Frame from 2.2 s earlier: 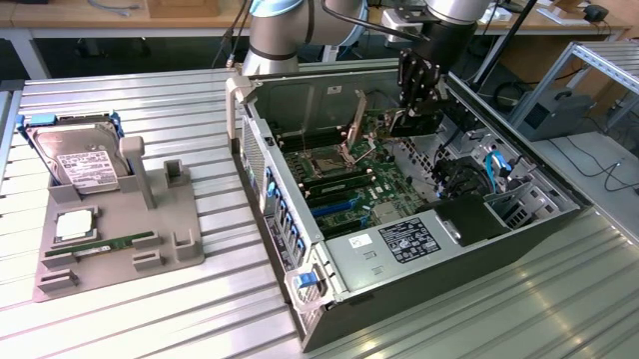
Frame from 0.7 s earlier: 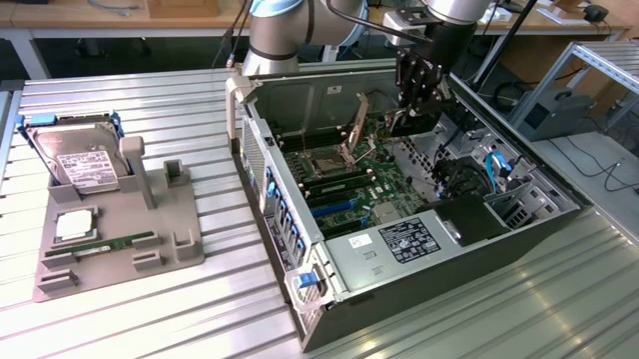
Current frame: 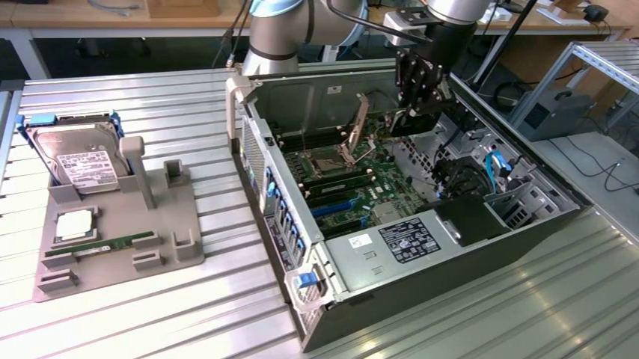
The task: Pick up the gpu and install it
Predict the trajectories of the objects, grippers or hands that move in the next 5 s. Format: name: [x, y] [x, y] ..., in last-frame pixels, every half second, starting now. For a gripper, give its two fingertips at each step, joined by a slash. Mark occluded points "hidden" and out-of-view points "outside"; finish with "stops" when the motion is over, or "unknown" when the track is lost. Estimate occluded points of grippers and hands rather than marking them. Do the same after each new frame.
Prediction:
graphics card: [392, 124] [392, 124] [392, 124] [392, 126] [392, 127] [390, 129] [389, 130] [388, 131] stops
gripper: [401, 115]/[406, 122] [401, 115]/[406, 122] [401, 115]/[406, 122] [401, 117]/[406, 124] [401, 118]/[406, 125] [400, 120]/[405, 127] [398, 121]/[403, 128] [397, 122]/[402, 129] [395, 124]/[400, 131] stops

